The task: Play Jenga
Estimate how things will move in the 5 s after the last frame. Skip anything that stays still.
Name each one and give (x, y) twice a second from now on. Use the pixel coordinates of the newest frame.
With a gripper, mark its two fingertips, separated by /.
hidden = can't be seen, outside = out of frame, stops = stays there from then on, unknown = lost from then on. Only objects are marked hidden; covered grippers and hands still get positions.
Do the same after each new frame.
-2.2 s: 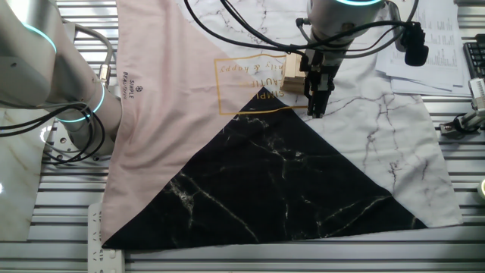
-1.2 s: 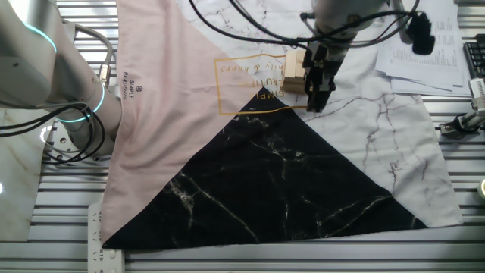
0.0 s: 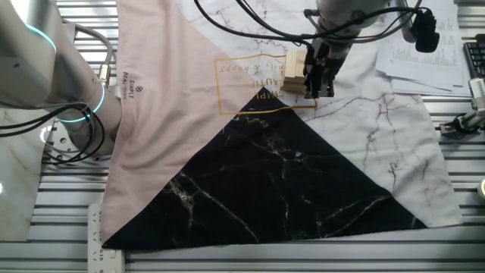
gripper: (308, 96)/(308, 96) (308, 96)/(308, 96) (308, 96)/(308, 96) (311, 92)/(311, 92) (316, 83)/(316, 83) (325, 81)/(325, 81) (326, 93)/(326, 93) (331, 96)/(331, 96) (337, 92)/(337, 92) (339, 84)/(339, 84) (346, 75)/(346, 75)

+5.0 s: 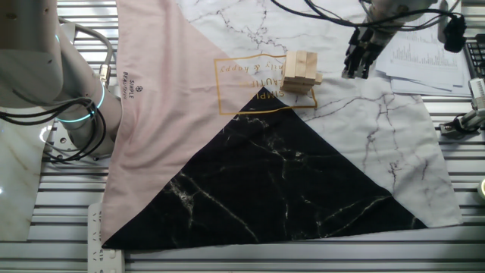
gripper: (344, 76)/(344, 76) (345, 72)/(345, 72) (341, 74)/(341, 74) (343, 78)/(343, 78) (343, 78)/(343, 78) (342, 79)/(342, 79) (343, 78)/(343, 78) (342, 78)/(342, 78) (341, 76)/(341, 76) (332, 72)/(332, 72) (330, 73)/(330, 73)

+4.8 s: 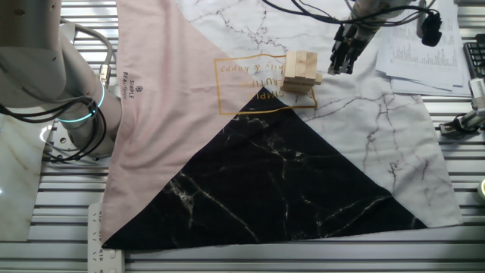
gripper: (331, 73)/(331, 73) (331, 73)/(331, 73) (331, 72)/(331, 75) (329, 72)/(328, 79) (329, 70)/(328, 83) (326, 73)/(325, 86) stops

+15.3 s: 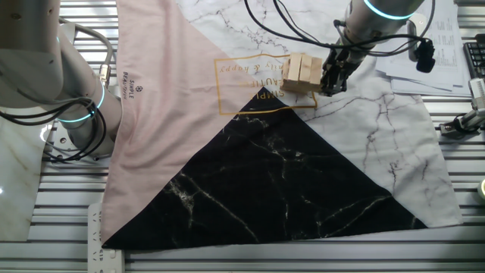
wooden Jenga block: (306, 84) (308, 84) (308, 85) (307, 86) (305, 88) (304, 90) (304, 92) (302, 95) (297, 99) (291, 102) (287, 105)
gripper: (323, 86)/(322, 93) (325, 85)/(325, 92) (325, 86)/(324, 93) (323, 88)/(322, 95) (321, 90)/(321, 97) (321, 90)/(321, 97) (319, 95)/(319, 102) (319, 96)/(319, 103) (317, 100)/(317, 107) (310, 106)/(310, 114) (302, 103)/(303, 110)

